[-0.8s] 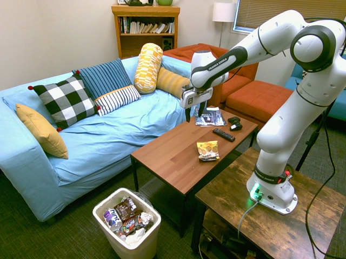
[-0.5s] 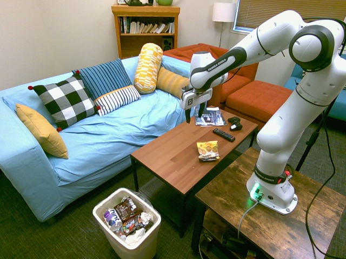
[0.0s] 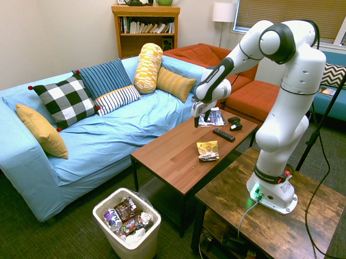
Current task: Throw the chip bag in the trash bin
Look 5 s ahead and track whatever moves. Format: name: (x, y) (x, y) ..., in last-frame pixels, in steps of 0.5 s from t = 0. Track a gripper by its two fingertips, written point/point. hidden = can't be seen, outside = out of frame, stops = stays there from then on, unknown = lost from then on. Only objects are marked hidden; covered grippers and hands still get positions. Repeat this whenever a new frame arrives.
yellow chip bag: (208, 151) (208, 151) (208, 151) (208, 151) (208, 151) (208, 151) (207, 150) (206, 149) (198, 148) (179, 144) (162, 148)
robot gripper: (196, 127)/(205, 121) (198, 135)/(206, 129) (202, 142)/(208, 136) (205, 145)/(211, 140) (206, 147)/(211, 142) (206, 150)/(211, 144) (206, 149)/(209, 144) (206, 147)/(208, 144) (198, 144)/(199, 143) (180, 140)/(181, 138) (163, 143)/(164, 141)

